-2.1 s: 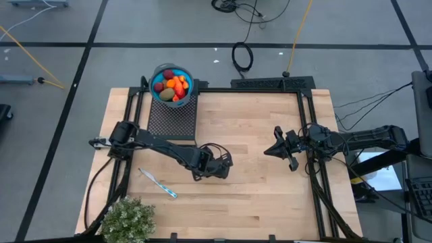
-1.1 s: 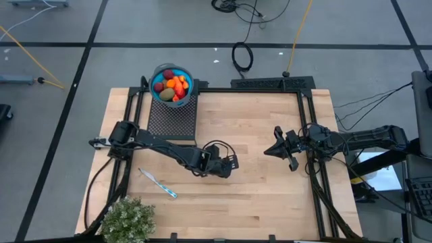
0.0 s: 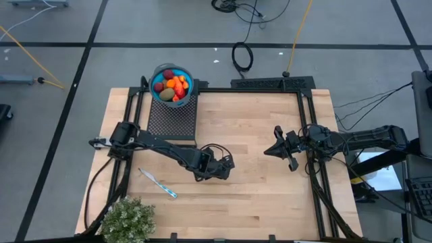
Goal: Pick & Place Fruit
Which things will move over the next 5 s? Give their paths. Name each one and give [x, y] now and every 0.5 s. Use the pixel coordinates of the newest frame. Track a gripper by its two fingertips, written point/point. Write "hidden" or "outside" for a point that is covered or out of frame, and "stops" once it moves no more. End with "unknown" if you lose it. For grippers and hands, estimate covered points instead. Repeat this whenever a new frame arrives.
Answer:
small red-orange fruit: hidden hidden hidden hidden hidden hidden hidden [240, 157] [209, 115] [186, 85] [185, 66]
robot's left gripper: [218, 172]/[227, 168] [218, 177]/[228, 173] [217, 175]/[226, 171] [216, 173]/[225, 170] [217, 172]/[221, 171] [237, 170]/[240, 171] [259, 178]/[260, 182] [245, 163]/[245, 169] [211, 115]/[215, 116] [183, 80]/[189, 81] [180, 64]/[186, 65]

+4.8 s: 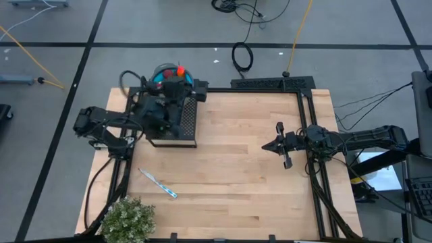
small red-orange fruit: [180, 71] [190, 62] [186, 66] [182, 76] hidden hidden hidden [180, 94] stops
robot's left gripper: [179, 69]/[185, 70] [191, 57]/[196, 59] [183, 65]/[187, 66] [181, 81]/[185, 82] [178, 88]/[182, 89] [179, 89]/[183, 90] [175, 86]/[184, 89] [180, 92]/[189, 94] [188, 124]/[197, 124] [189, 150]/[199, 148] [185, 170]/[197, 168]

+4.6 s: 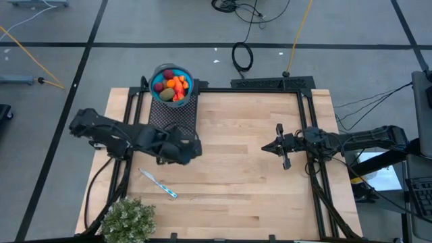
knife with blue handle: [158, 184] hidden hidden hidden hidden [158, 184] [158, 184] [158, 184] [159, 183] [163, 181] [170, 182]
robot's left gripper: [186, 155]/[197, 153] [187, 171]/[198, 171] [190, 178]/[202, 179] [167, 186]/[179, 183] [164, 183]/[176, 180] [155, 183]/[166, 180] [157, 188]/[168, 185] [159, 188]/[169, 185] [163, 186]/[170, 184] [168, 181]/[169, 181] [171, 182]/[172, 182]

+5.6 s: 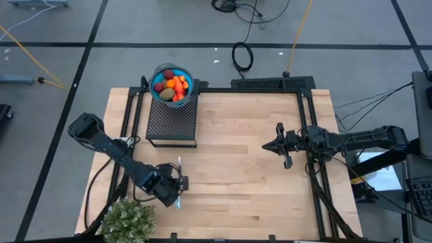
knife with blue handle: [179, 183] [197, 180] [205, 165] [192, 145] [180, 131] [175, 122] stops
robot's left gripper: [178, 188]/[179, 188] [195, 192]/[196, 192] [206, 171]/[206, 171] [187, 149]/[188, 149] [174, 132]/[174, 132] [172, 120]/[173, 122] [164, 123]/[164, 125] [162, 119]/[162, 121] [166, 118]/[166, 119] stops

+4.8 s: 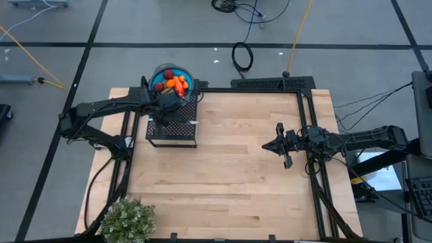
robot's left gripper: [167, 120]/[167, 122] [165, 121]/[165, 123] [165, 121]/[165, 123] [165, 119]/[164, 123] [163, 115]/[163, 122] [183, 126]/[184, 129] [172, 118]/[172, 118] [164, 125]/[164, 126] [155, 132]/[155, 132] [165, 137]/[165, 137] [167, 140]/[167, 140]
robot's right gripper: [262, 146]/[262, 146] [262, 146]/[262, 146] [262, 147]/[262, 147] [262, 147]/[262, 147] [262, 147]/[262, 147] [262, 147]/[262, 147] [262, 147]/[262, 147] [262, 147]/[262, 147] [262, 147]/[262, 147] [262, 147]/[262, 147] [269, 134]/[269, 134]

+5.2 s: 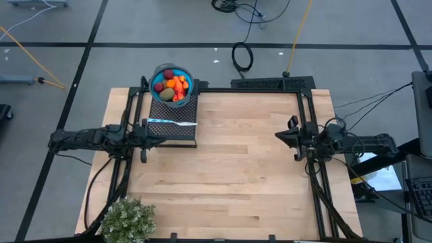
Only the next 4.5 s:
robot's right gripper: [275, 134]/[275, 134] [274, 147]/[274, 147] stops

